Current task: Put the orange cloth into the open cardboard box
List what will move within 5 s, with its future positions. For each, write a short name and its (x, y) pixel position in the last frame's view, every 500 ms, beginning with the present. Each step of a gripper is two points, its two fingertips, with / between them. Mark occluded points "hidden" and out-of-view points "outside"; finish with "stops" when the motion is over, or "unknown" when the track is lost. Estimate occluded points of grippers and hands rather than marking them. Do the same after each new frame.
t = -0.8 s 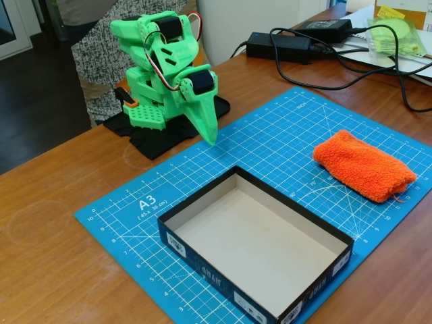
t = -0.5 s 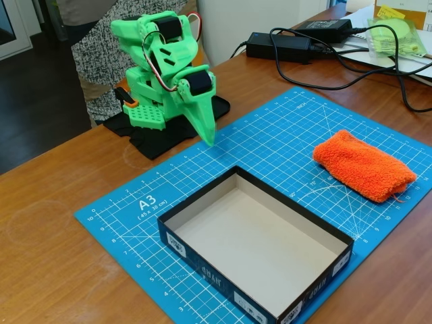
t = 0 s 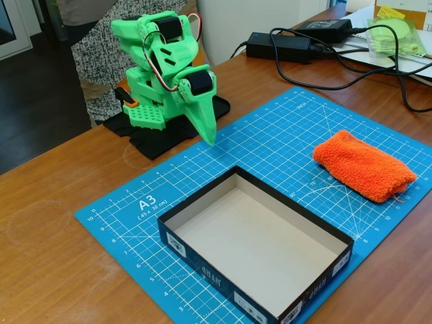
orange fluffy cloth: (364, 167) (364, 167) (364, 167) (364, 167) (373, 168) (377, 170) (378, 171) (370, 175) (359, 164) (315, 185) (270, 214)
gripper: (214, 144)/(214, 144) (215, 144)/(215, 144) (215, 137)/(215, 137) (275, 108)/(275, 108) (332, 154)/(363, 154) (347, 165)/(386, 160) (344, 172)/(389, 168) (345, 173)/(348, 173) (339, 155)/(341, 155) (288, 158)/(290, 158) (272, 193)/(274, 194)

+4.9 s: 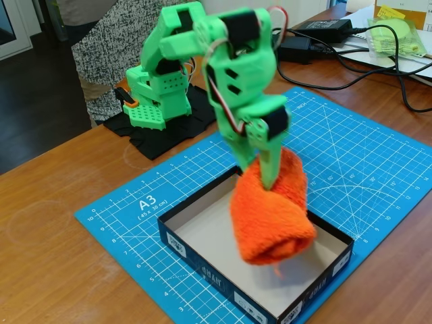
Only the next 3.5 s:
orange fluffy cloth: (272, 209) (261, 232) (253, 252) (259, 262) stops
gripper: (259, 190)/(261, 191) (282, 212)/(284, 213) (246, 235)/(247, 236) (247, 240)/(270, 255) (247, 179)/(279, 195) (232, 99)/(253, 93) (225, 125)/(232, 119) (222, 145)/(222, 144)

